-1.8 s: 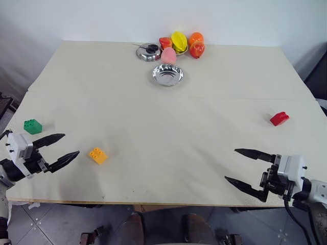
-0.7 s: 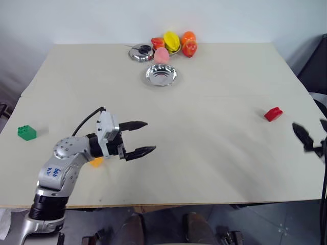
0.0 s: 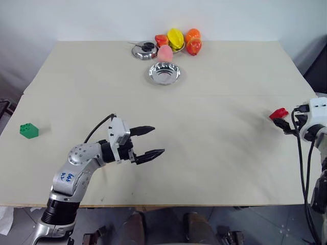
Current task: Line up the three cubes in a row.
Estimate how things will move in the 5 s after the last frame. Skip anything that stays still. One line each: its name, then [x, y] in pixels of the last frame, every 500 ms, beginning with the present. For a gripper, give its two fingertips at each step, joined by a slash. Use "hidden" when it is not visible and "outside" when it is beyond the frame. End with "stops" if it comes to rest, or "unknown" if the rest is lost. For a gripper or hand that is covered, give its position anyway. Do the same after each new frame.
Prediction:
red toy block: [279, 115] [277, 115] [233, 124] [212, 140] [217, 142] stops
green toy block: [29, 131] [29, 131] [26, 133] stops
left gripper: [155, 128]/[165, 150] [154, 128]/[164, 150] [142, 131]/[150, 154] [138, 134]/[145, 157] [135, 133]/[143, 156] [119, 127]/[129, 149] [45, 153]/[60, 170] [60, 165]/[76, 180] [84, 157]/[101, 171] [55, 155]/[76, 165] [16, 167]/[28, 171]
right gripper: [294, 115]/[273, 119] [283, 112]/[269, 117] [234, 119]/[227, 130] [212, 133]/[209, 146] [216, 135]/[214, 148] [218, 122]/[219, 145] [209, 136]/[216, 165] [225, 141]/[229, 170] [230, 145]/[233, 173] [226, 146]/[230, 174] [223, 142]/[226, 171]

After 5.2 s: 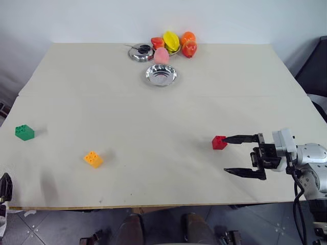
red toy block: [220, 143] [222, 144] [223, 144] [225, 145] [224, 145] [227, 145] [229, 146] [228, 145] [223, 144] stops
green toy block: [25, 133] [32, 121] [39, 108] [67, 84] [188, 118] [190, 135] [193, 140] [192, 142] [188, 142] stops
yellow toy block: [93, 159] [95, 158] [96, 157] [99, 157] hidden [99, 157] [101, 155] [101, 156] [96, 159] [93, 160] [93, 160]
left gripper: [6, 173]/[9, 175] [19, 146]/[27, 147] [32, 119]/[45, 119] [62, 83]/[82, 87] [188, 113]/[194, 126] [191, 130]/[195, 142] [193, 134]/[197, 147] [198, 134]/[199, 154] [153, 101]/[154, 127] [56, 122]/[71, 139] [45, 166]/[62, 179]
right gripper: [221, 140]/[223, 169] [221, 138]/[221, 166] [220, 136]/[218, 164] [228, 135]/[224, 162] [263, 143]/[255, 169] [266, 149]/[255, 175] [264, 154]/[253, 180] [258, 152]/[248, 177] [243, 140]/[235, 166] [218, 137]/[216, 167] [210, 141]/[211, 171]

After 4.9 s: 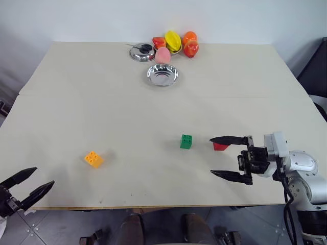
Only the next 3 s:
yellow toy block: [93, 159] [91, 162] [104, 153] [142, 141] [155, 137] stops
left gripper: [37, 168]/[55, 181] [76, 159]/[91, 173] [97, 152]/[106, 161] [137, 138]/[139, 148] [150, 131]/[151, 144] [151, 128]/[151, 145] [147, 125]/[146, 145]
right gripper: [209, 140]/[210, 171] [213, 143]/[213, 173] [224, 150]/[223, 179] [245, 157]/[240, 184] [252, 159]/[243, 185] [252, 158]/[242, 183] [252, 156]/[242, 181]

